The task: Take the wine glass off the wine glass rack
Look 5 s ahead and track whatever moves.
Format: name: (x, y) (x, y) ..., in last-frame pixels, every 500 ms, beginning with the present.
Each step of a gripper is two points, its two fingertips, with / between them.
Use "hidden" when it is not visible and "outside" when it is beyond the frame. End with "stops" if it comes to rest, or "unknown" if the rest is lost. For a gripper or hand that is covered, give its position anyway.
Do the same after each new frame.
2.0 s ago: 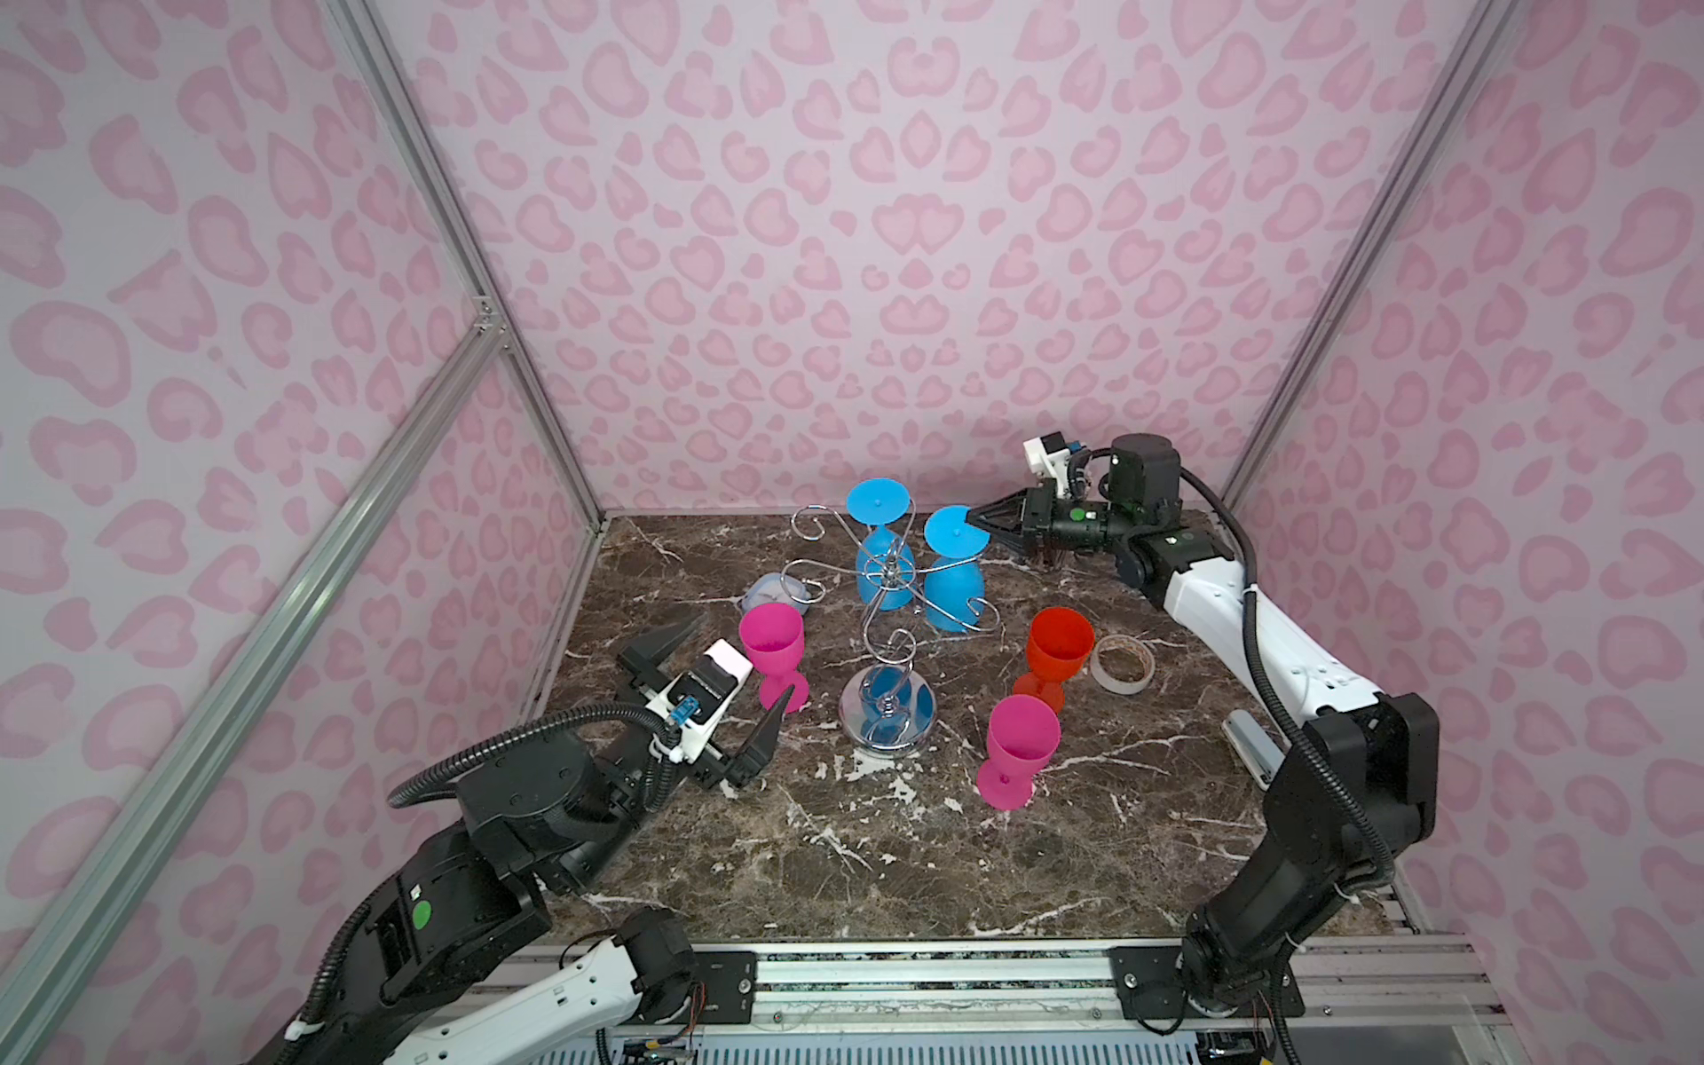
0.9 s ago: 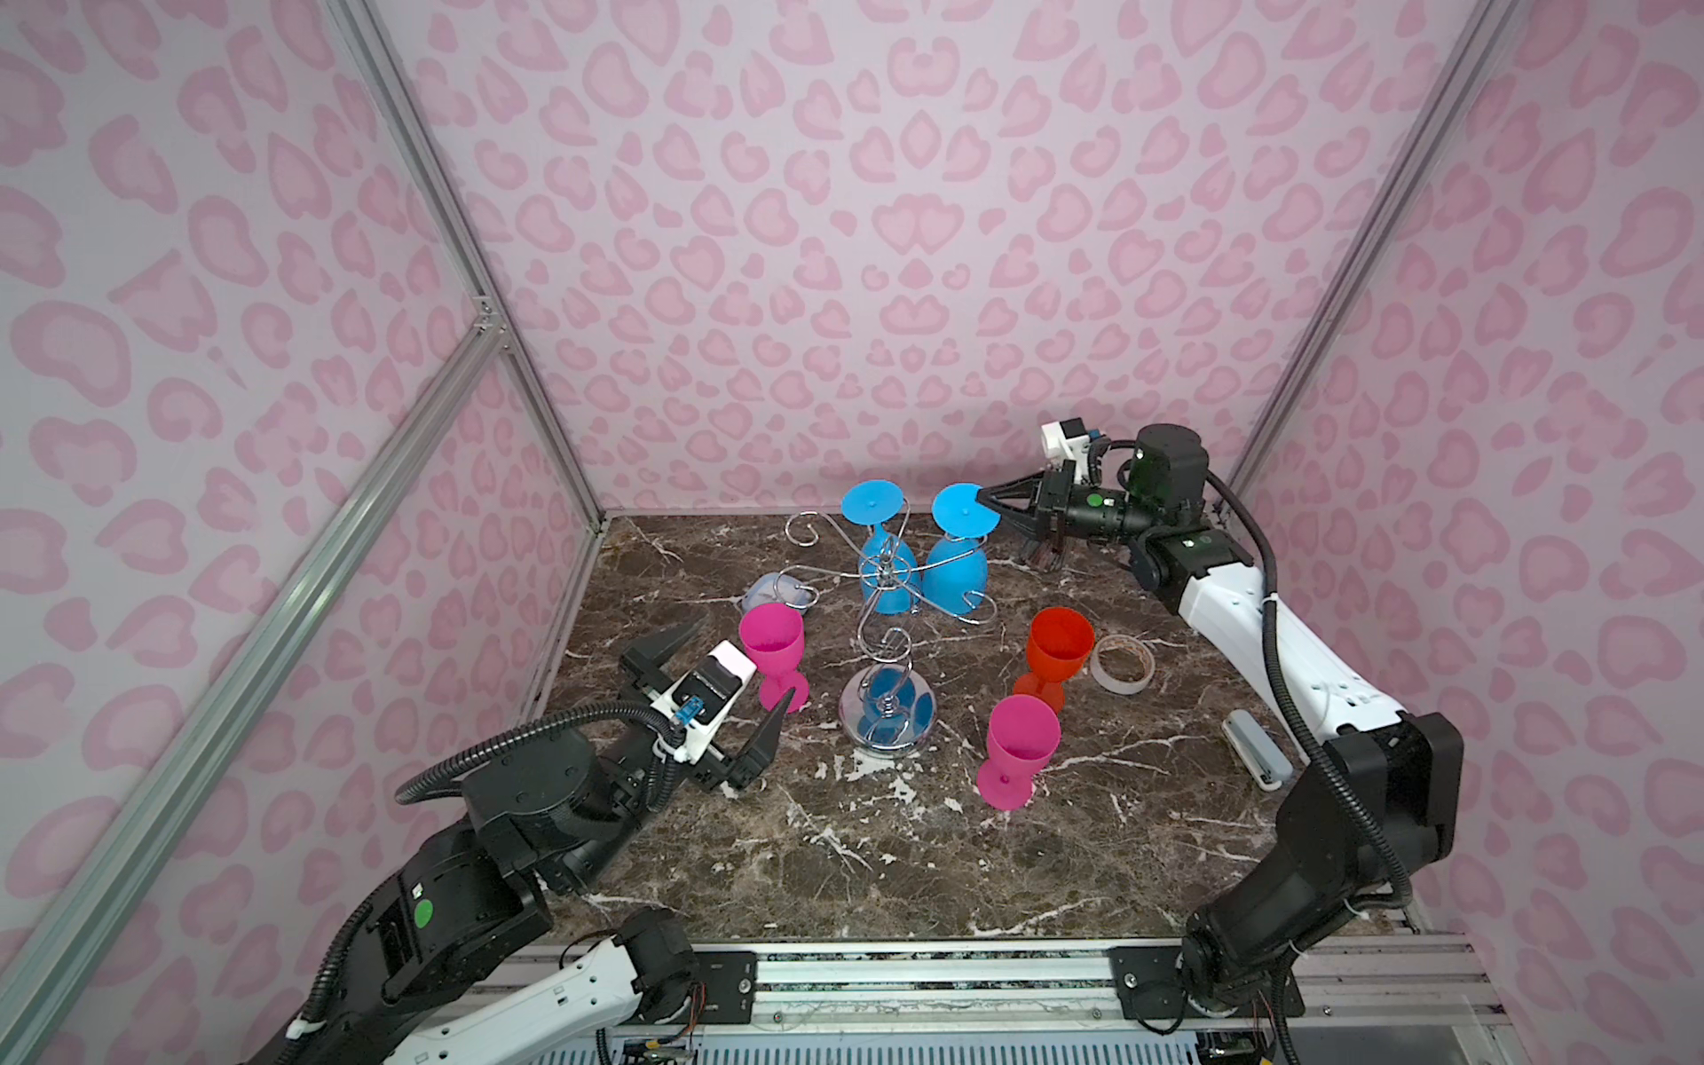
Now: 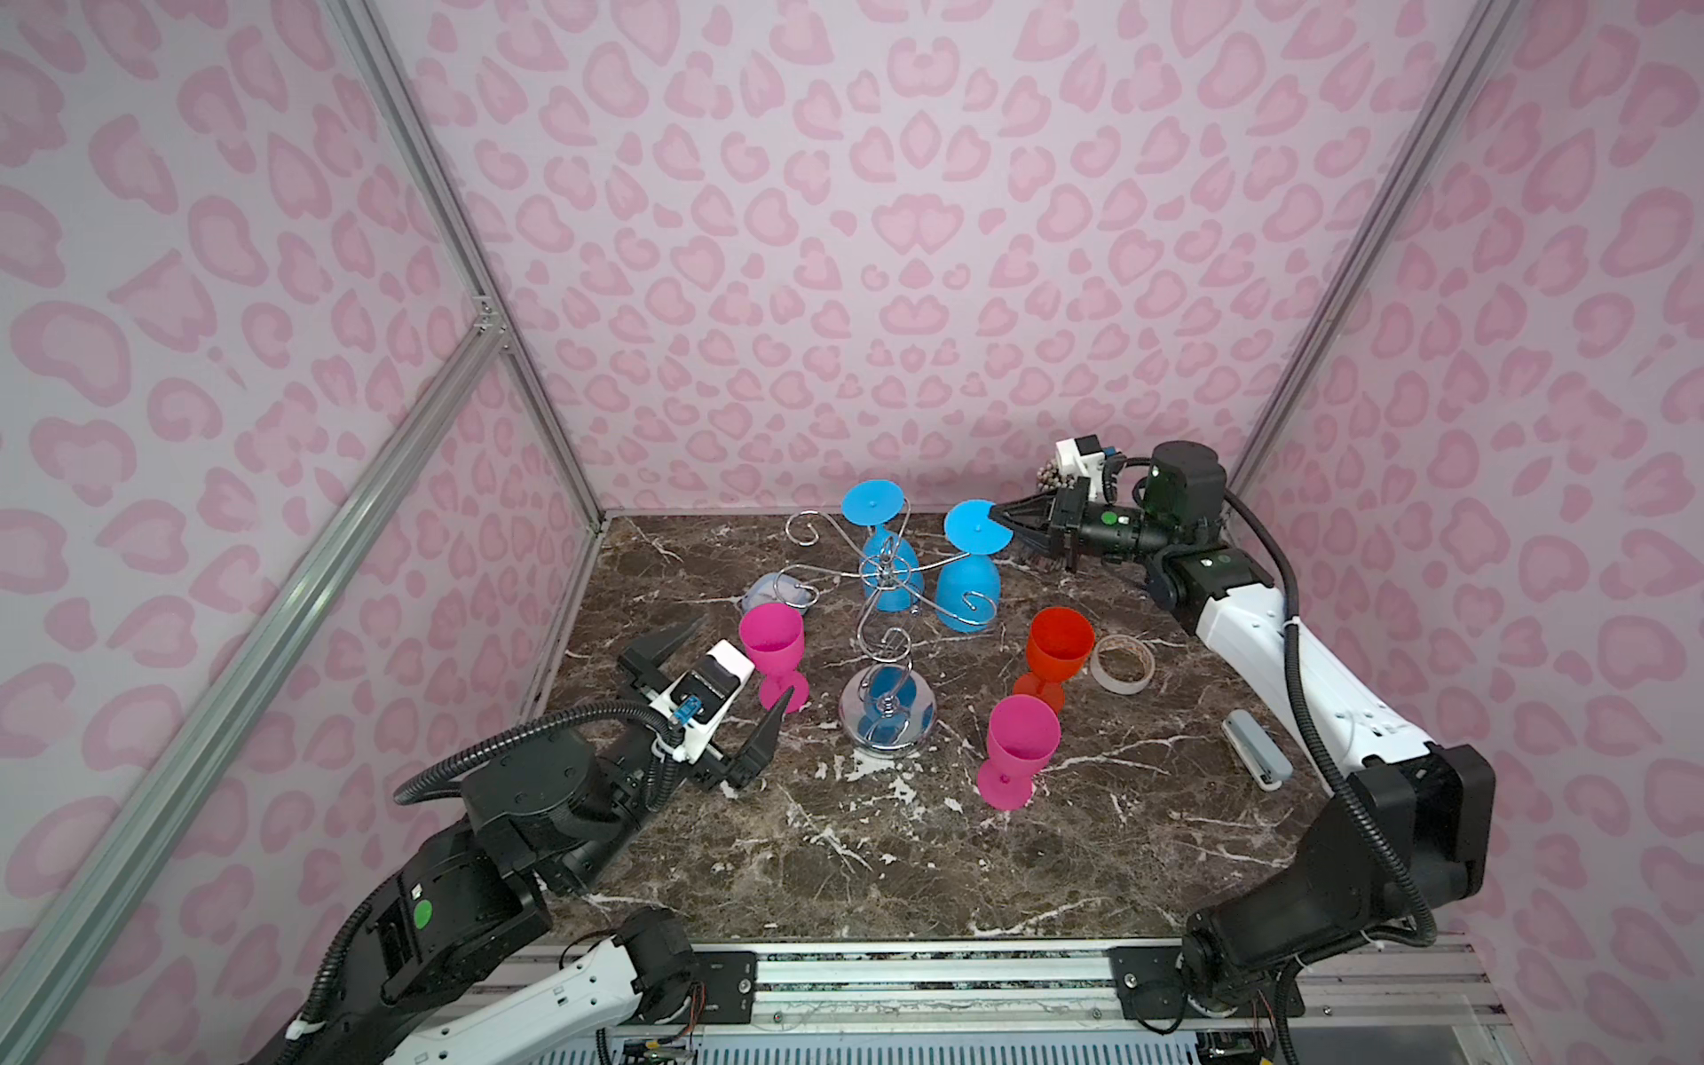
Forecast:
blue plastic wine glass: (972, 570) (950, 578) (948, 561) (945, 544) (954, 523) (1027, 497) (1074, 498) (1066, 525) (1038, 555) (1012, 563) (1000, 567)
robot's left gripper: (709, 617)/(790, 686) (712, 617)/(792, 687) (701, 619)/(783, 689) (701, 619)/(783, 688) (705, 616)/(788, 684) (727, 593)/(813, 645) (791, 564)/(858, 588) (865, 565)/(915, 568) (963, 601)/(997, 603) (993, 623)/(1020, 626) (995, 627)/(1013, 629)
robot's right gripper: (992, 512)/(992, 513) (970, 518)/(970, 518) (948, 495)/(948, 496) (947, 481)/(947, 482) (973, 466)/(973, 466) (1045, 446)/(1045, 447) (1097, 505)/(1098, 505) (1069, 601)/(1070, 600) (1037, 665)/(1038, 664) (1003, 677)/(1004, 676) (999, 685)/(1000, 684)

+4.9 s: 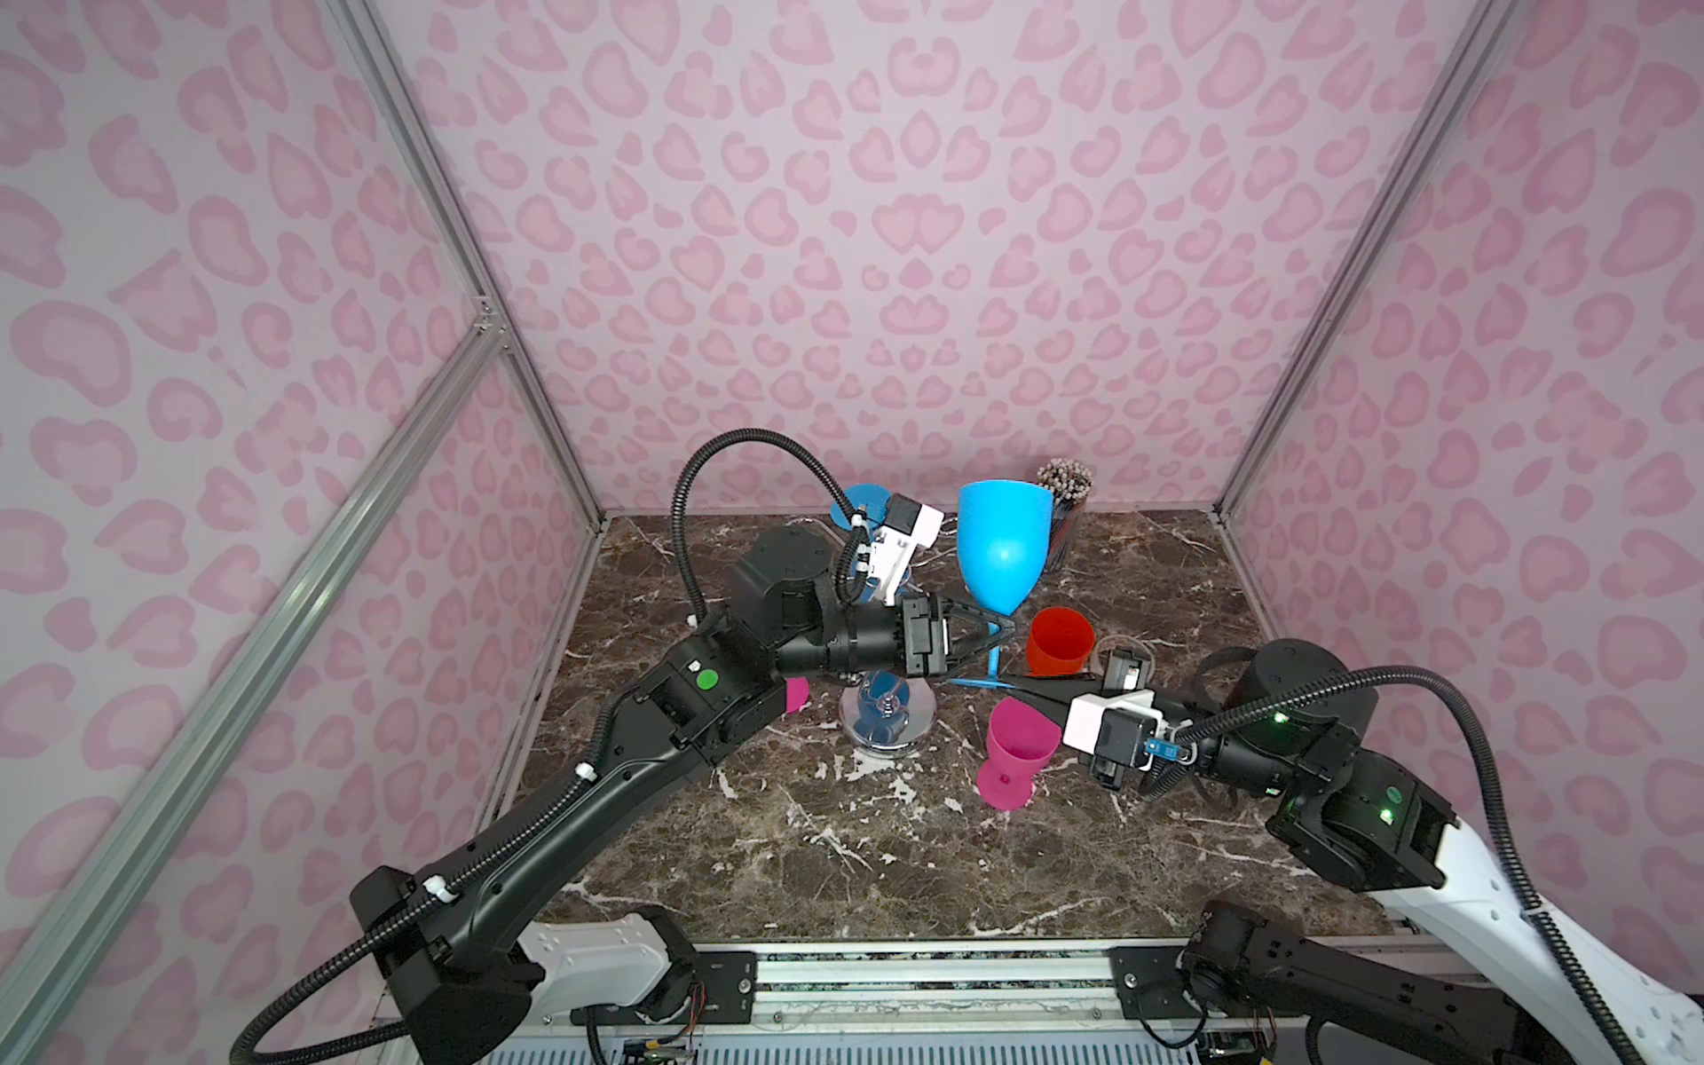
blue plastic wine glass: (1001, 567) (997, 567) (961, 557) (910, 548) (860, 548) (848, 565) (849, 586) (853, 592) (859, 596) (870, 593) (898, 609)
robot's left gripper: (994, 627)/(1014, 629) (1002, 634)/(1012, 635) (999, 637)/(1004, 638) (911, 601)/(917, 604) (832, 601)/(839, 610) (787, 589)/(793, 598) (783, 589)/(788, 598) (793, 589)/(797, 597) (790, 583)/(802, 609) (750, 555)/(801, 637) (687, 564)/(766, 641)
robot's right gripper: (999, 684)/(1000, 682) (991, 690)/(992, 688) (983, 704)/(989, 678) (1006, 714)/(1045, 626) (1043, 597)/(1096, 541) (1008, 560)/(1038, 518) (941, 582)/(963, 558) (918, 585)/(938, 569) (920, 578)/(920, 577) (929, 575)/(930, 575) (976, 571)/(977, 570)

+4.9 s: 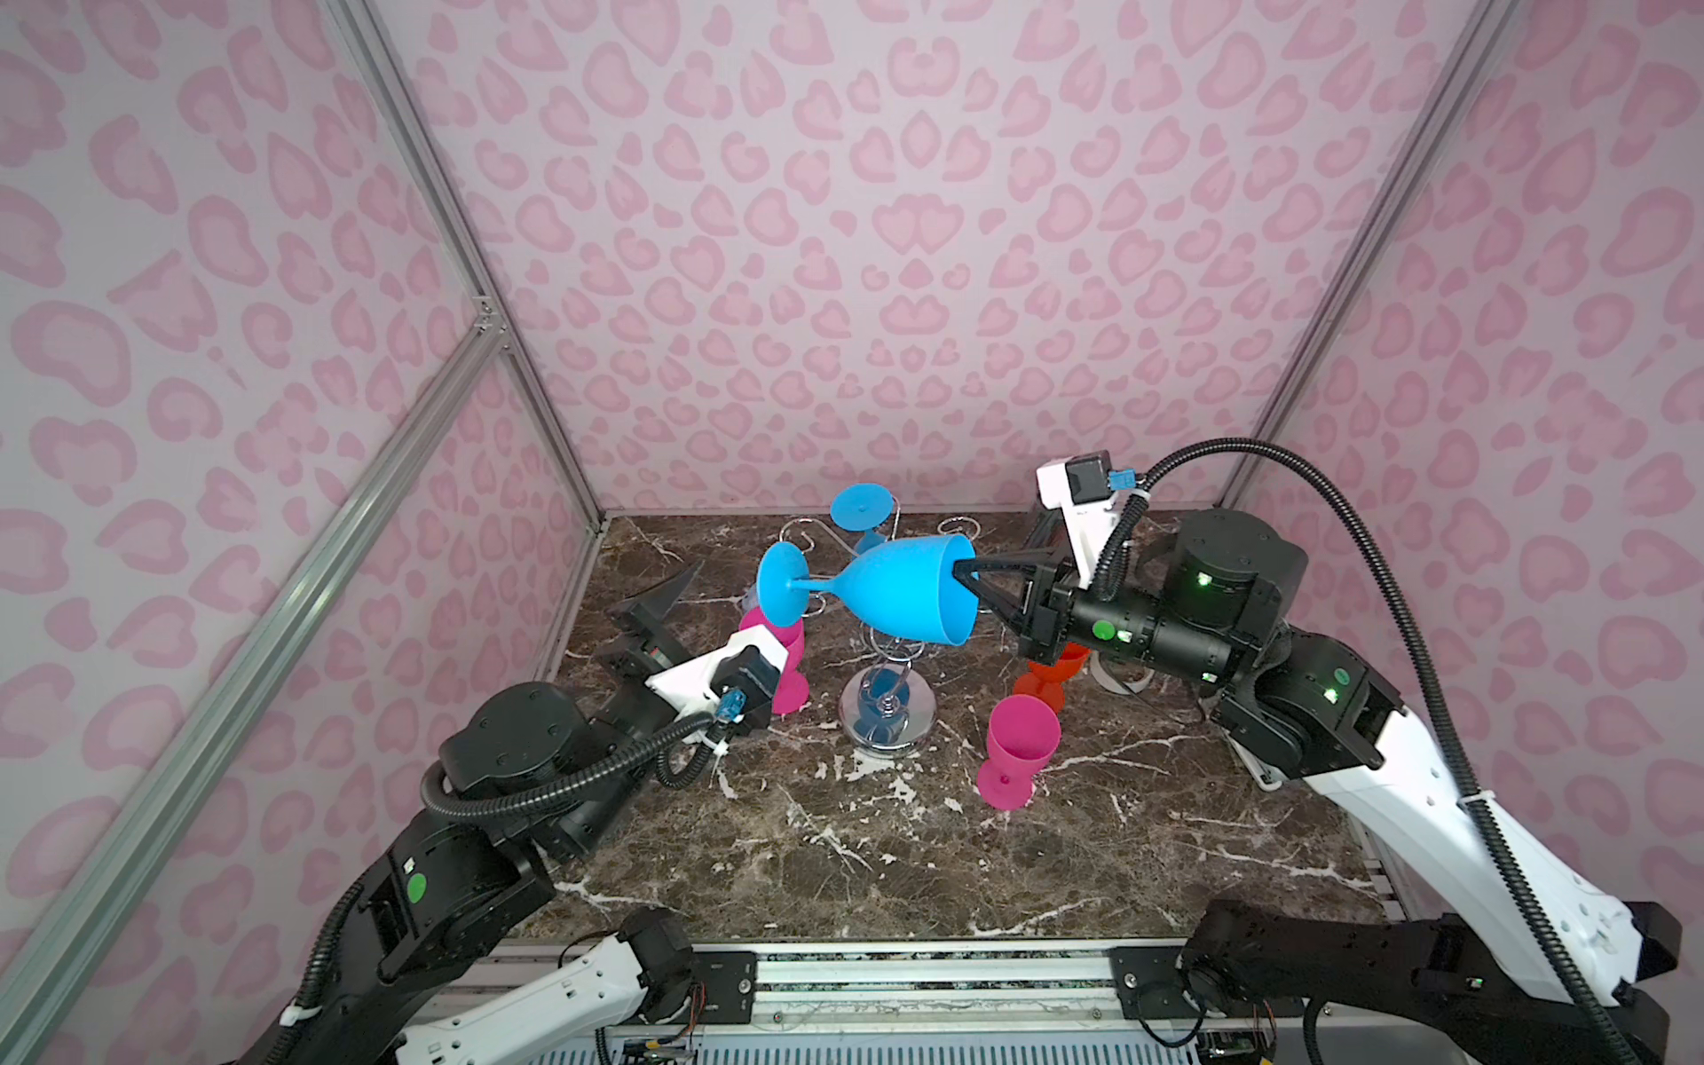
blue plastic wine glass: (887, 588) (929, 666) (960, 764) (953, 783) (939, 790) (931, 801) stops
robot's left gripper: (705, 562)/(776, 641) (659, 571)/(752, 642) (658, 574)/(753, 643) (655, 578)/(751, 646) (650, 584)/(747, 651) (651, 587)/(747, 654) (651, 589)/(747, 656) (650, 591)/(746, 657) (656, 594)/(750, 659) (666, 579)/(762, 630) (656, 500)/(756, 528)
robot's right gripper: (957, 567)/(957, 567) (992, 637)/(992, 637) (1012, 734)/(1012, 733) (999, 759)/(999, 758) (974, 766)/(974, 766) (964, 777)/(964, 777) (964, 778)/(965, 777) (969, 781)/(970, 781) (961, 783)/(972, 778) (975, 772)/(992, 765) (1047, 743)/(1061, 739)

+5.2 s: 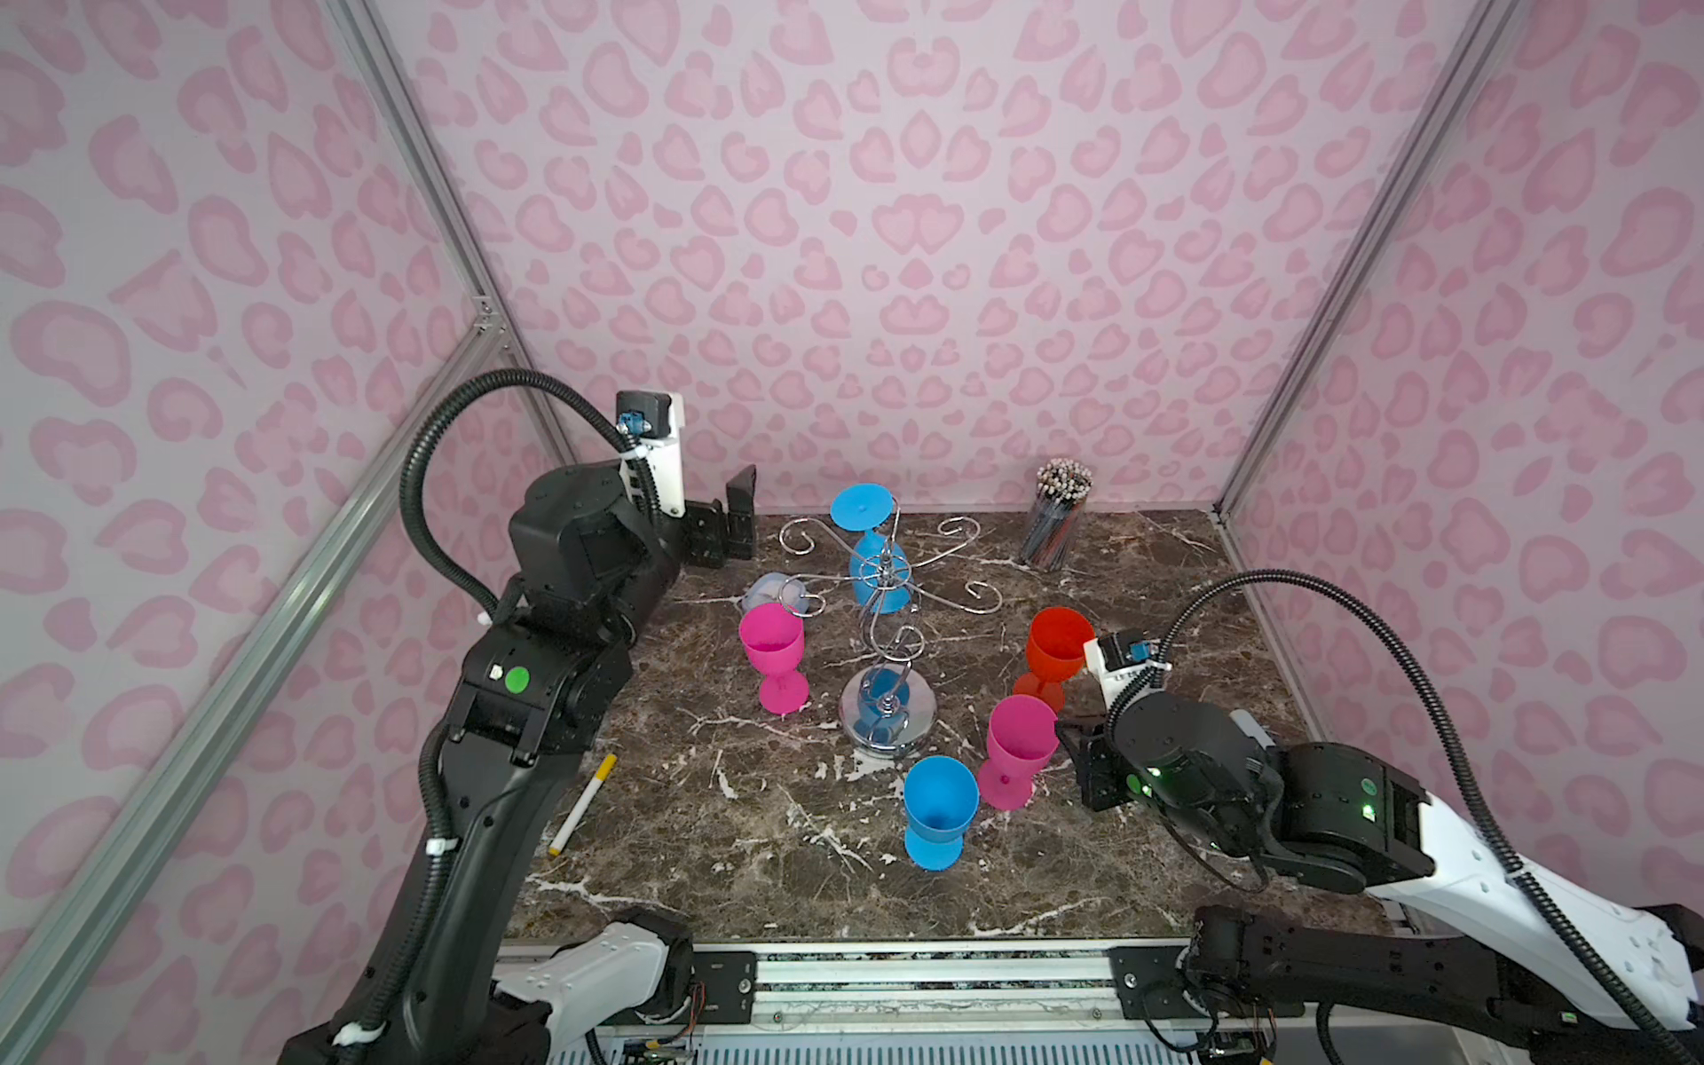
robot's left gripper: (655, 457)/(751, 471) (697, 462)/(753, 440) (783, 504)/(814, 482) (814, 521)/(836, 503) (825, 515)/(843, 497) (805, 498)/(824, 479) (818, 482)/(836, 463) (844, 497)/(859, 481) (849, 502)/(857, 492) stops
robot's right gripper: (1057, 727)/(1072, 723) (1054, 721)/(1068, 717) (1040, 728)/(1054, 725) (1031, 735)/(1044, 731) (1027, 738)/(1040, 734) (1025, 738)/(1038, 735) (1025, 739)/(1035, 736) stops

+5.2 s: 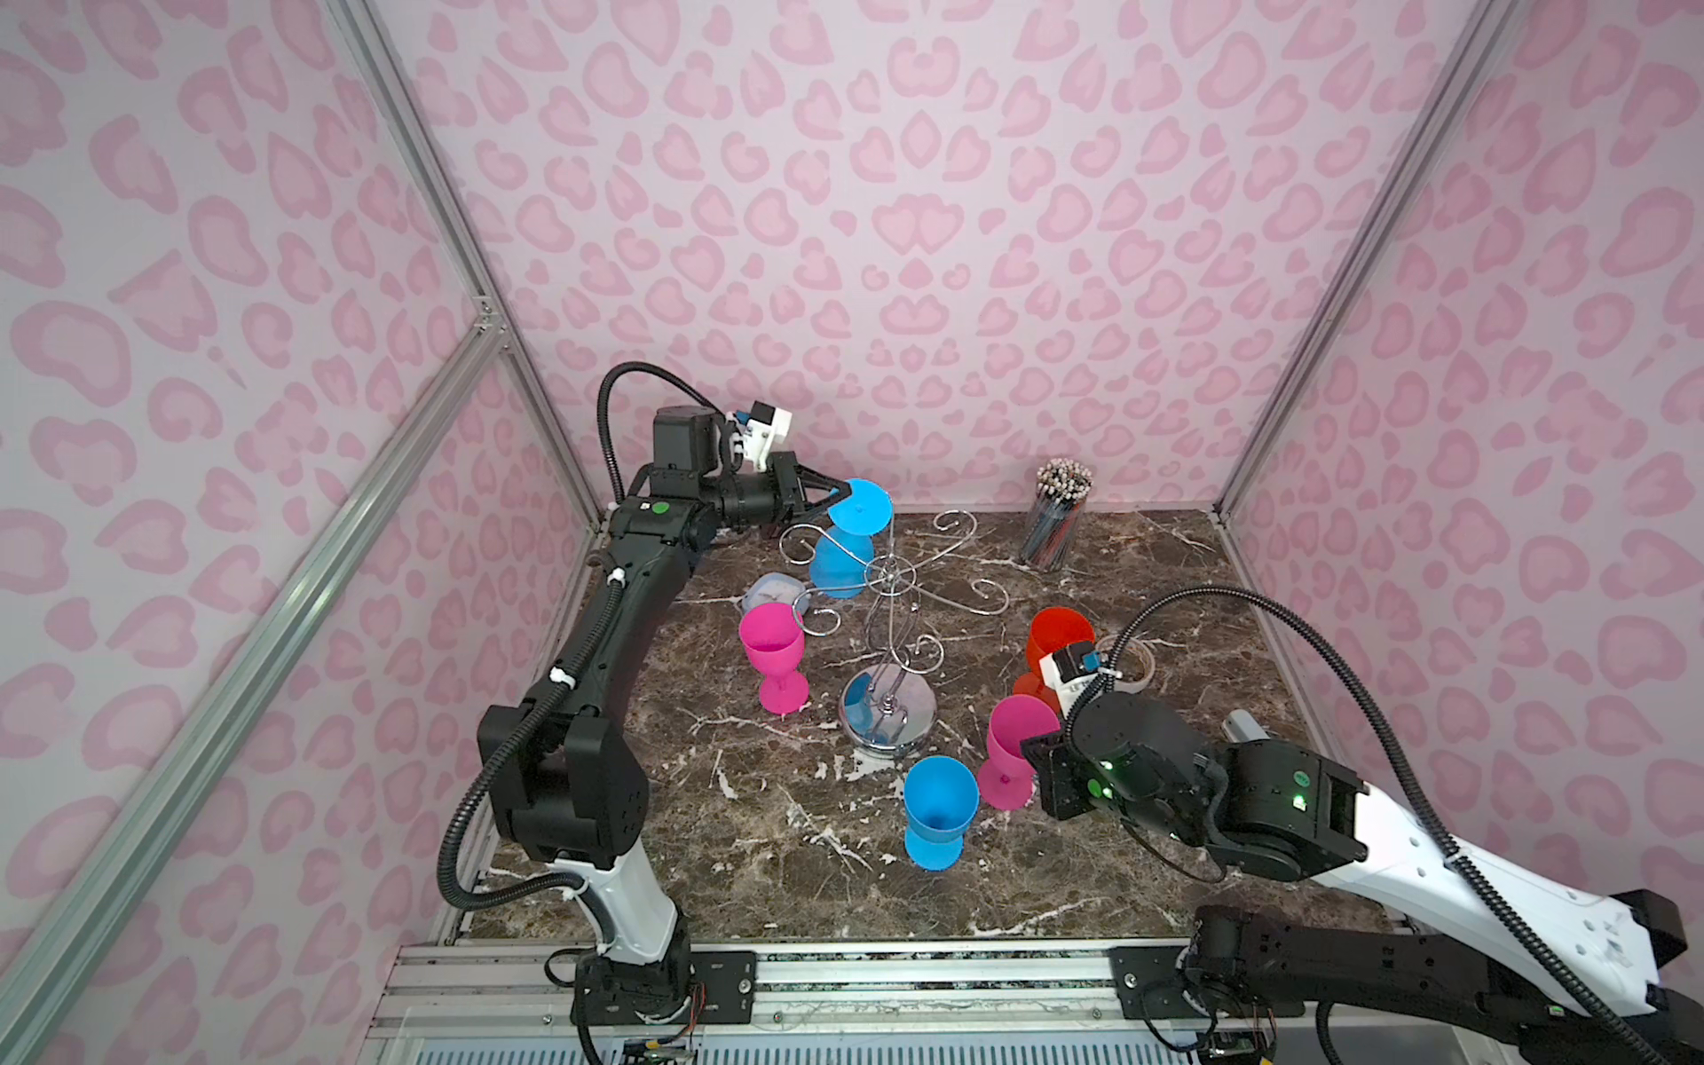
blue plastic wine glass: (849, 543) (852, 538) (852, 525) (860, 513) (869, 522) (865, 535) (839, 544) (813, 544) (783, 543) (804, 526) (844, 503)
robot's left gripper: (849, 491)/(851, 490) (849, 487)/(850, 485) (849, 473)/(850, 471) (857, 464)/(858, 463) (871, 474)/(873, 473) (862, 490)/(863, 489) (829, 497)/(830, 495) (805, 500)/(806, 499) (781, 503)/(782, 502) (737, 482)/(738, 481) (757, 471)/(759, 472)
robot's right gripper: (1023, 747)/(1028, 745) (1022, 748)/(1027, 746) (1021, 747)/(1025, 746) (1017, 749)/(1022, 748) (1016, 749)/(1020, 748) (1014, 752)/(1019, 750) (1014, 752)/(1018, 751) (1017, 751)/(1021, 750) (1020, 752)/(1024, 751) (1034, 678)/(1035, 678) (977, 546)/(981, 544)

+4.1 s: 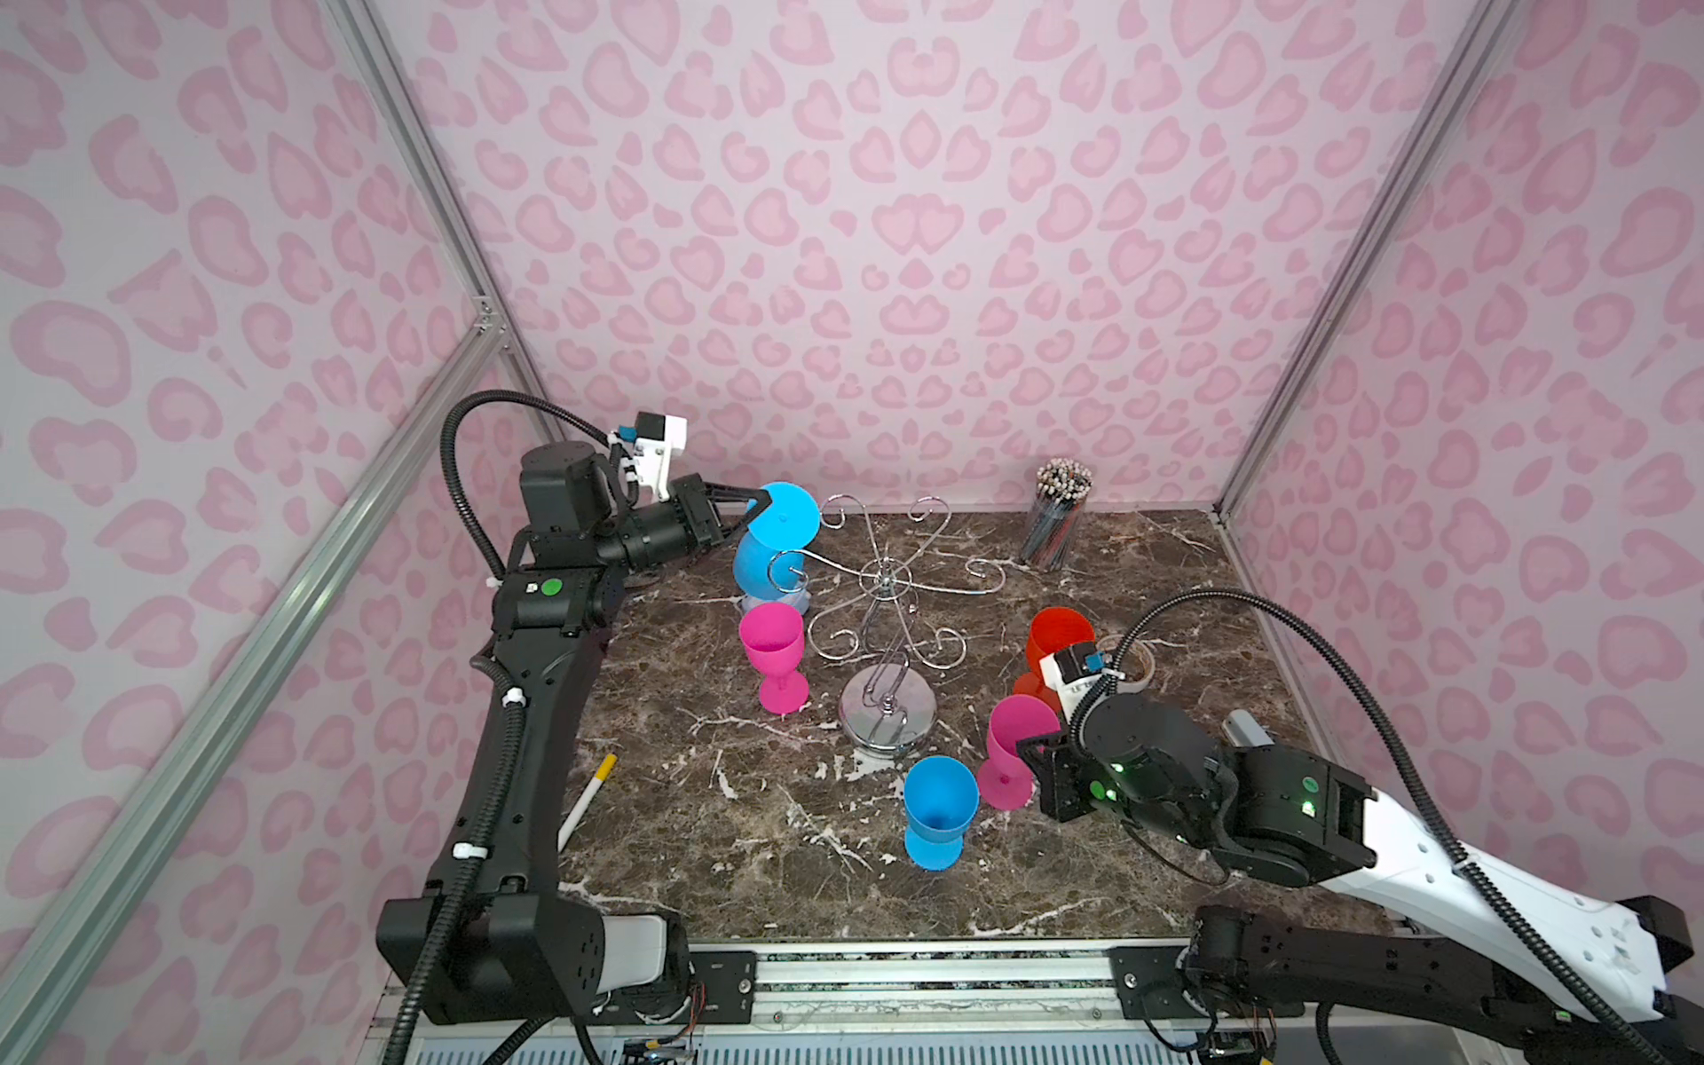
blue plastic wine glass: (775, 543) (815, 520) (855, 497) (895, 474) (956, 495) (965, 501) (974, 506) (1003, 499) (1037, 500) (1030, 562) (1004, 610)
robot's left gripper: (767, 499)/(768, 498) (731, 480)/(733, 479) (788, 475)/(790, 477) (912, 536)/(914, 541) (986, 602)/(987, 607) (996, 622)/(997, 626) (1001, 626)/(1002, 631) (995, 614)/(1000, 652) (887, 540)/(939, 598) (876, 563)/(924, 587) (904, 602)/(942, 614)
robot's right gripper: (1019, 747)/(1023, 746) (1031, 641)/(1031, 641) (969, 523)/(975, 520) (988, 511)/(992, 509) (990, 551)/(992, 550) (993, 576)/(996, 575) (976, 583)/(979, 581) (973, 579)/(974, 579) (1043, 557)/(1045, 555) (1077, 602)/(1080, 598) (1044, 628)/(1046, 625)

